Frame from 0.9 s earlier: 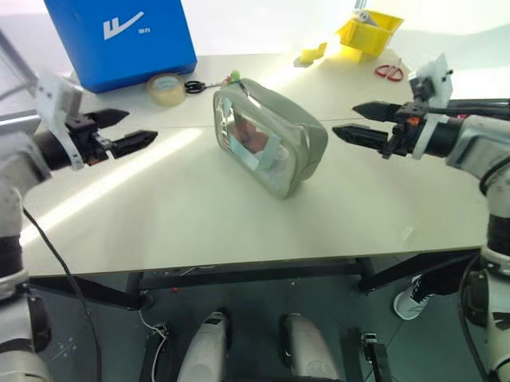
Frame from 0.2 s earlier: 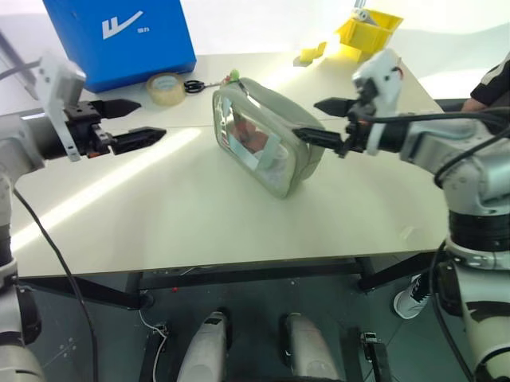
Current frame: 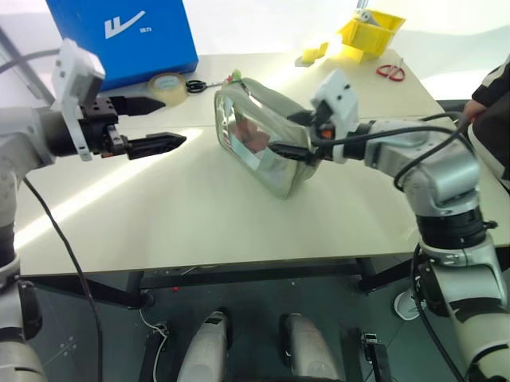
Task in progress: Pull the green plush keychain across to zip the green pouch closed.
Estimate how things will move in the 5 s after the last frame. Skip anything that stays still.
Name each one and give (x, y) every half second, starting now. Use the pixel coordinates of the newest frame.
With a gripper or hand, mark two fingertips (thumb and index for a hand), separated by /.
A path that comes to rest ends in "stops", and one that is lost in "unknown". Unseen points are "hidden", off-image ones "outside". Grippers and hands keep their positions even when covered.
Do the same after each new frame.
green pouch with clear window: (270, 137) (260, 136) (225, 157) stops
green plush keychain: (235, 79) (222, 81) (150, 134) (153, 136) (156, 139) (155, 138) (155, 137) (153, 101) (194, 121) (200, 128) (199, 128)
left gripper: (187, 138)/(166, 104) (190, 150)/(167, 118) (169, 148)/(144, 119) (158, 150)/(132, 124) (147, 152)/(120, 130) (149, 146)/(125, 129) (155, 141)/(147, 132) (147, 99)/(142, 93) (189, 124)/(174, 106) (180, 167)/(160, 141) (168, 165)/(163, 158)
right gripper: (267, 146)/(286, 118) (269, 147)/(283, 135) (257, 151)/(269, 141) (270, 157)/(279, 131) (284, 162)/(288, 120) (282, 163)/(286, 140) (279, 157)/(283, 150) stops
human hand: (462, 121)/(461, 129) (453, 121)/(452, 129) (459, 115)/(458, 124) (460, 115)/(459, 124) (461, 115)/(460, 123) (455, 115)/(455, 123) (454, 115)/(455, 123) (454, 118)/(454, 126) (451, 119)/(450, 127) stops

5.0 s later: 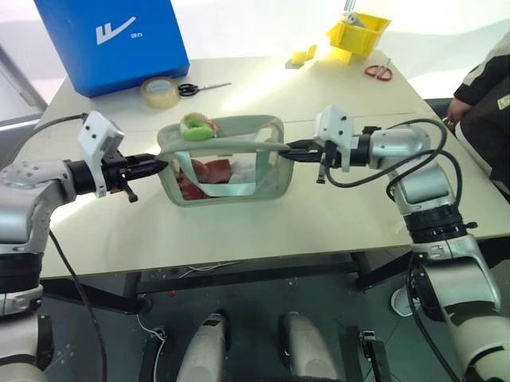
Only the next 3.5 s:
green plush keychain: (199, 128) (197, 125) (199, 124) (199, 123) (279, 89) (317, 124) (306, 153) (300, 171)
right gripper: (278, 154)/(282, 146) (274, 165)/(283, 143) (205, 155)/(207, 119) (193, 139)/(197, 118) (273, 96)/(277, 85) (314, 131)/(318, 120) (300, 160)/(306, 148) (315, 158)/(334, 141)

